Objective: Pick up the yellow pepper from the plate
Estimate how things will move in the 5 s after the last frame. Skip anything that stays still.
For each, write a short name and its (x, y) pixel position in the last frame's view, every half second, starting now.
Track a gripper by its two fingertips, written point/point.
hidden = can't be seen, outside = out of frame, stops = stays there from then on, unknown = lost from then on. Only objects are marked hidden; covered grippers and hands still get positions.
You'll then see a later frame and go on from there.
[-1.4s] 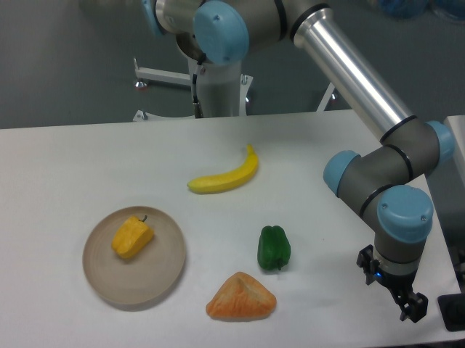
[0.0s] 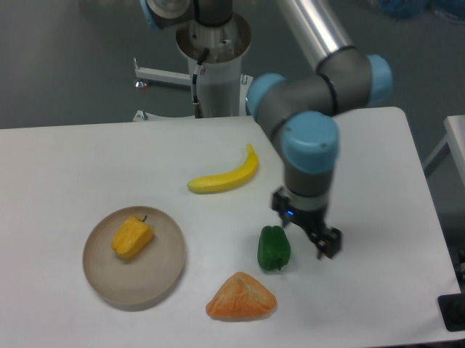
yellow pepper: (132, 237) (132, 237) (132, 237) (132, 237) (132, 237) (132, 237) (131, 238) (139, 238) (179, 238) (228, 236) (256, 236)
gripper: (321, 253)/(288, 225) (245, 227)/(211, 204) (181, 234)/(144, 214) (158, 234)/(124, 215) (150, 235)/(118, 214) (147, 237)/(115, 216) (142, 236)/(123, 223) (140, 236)/(124, 225) (191, 235)/(175, 223) (263, 230)/(246, 217) (270, 236)/(254, 223)

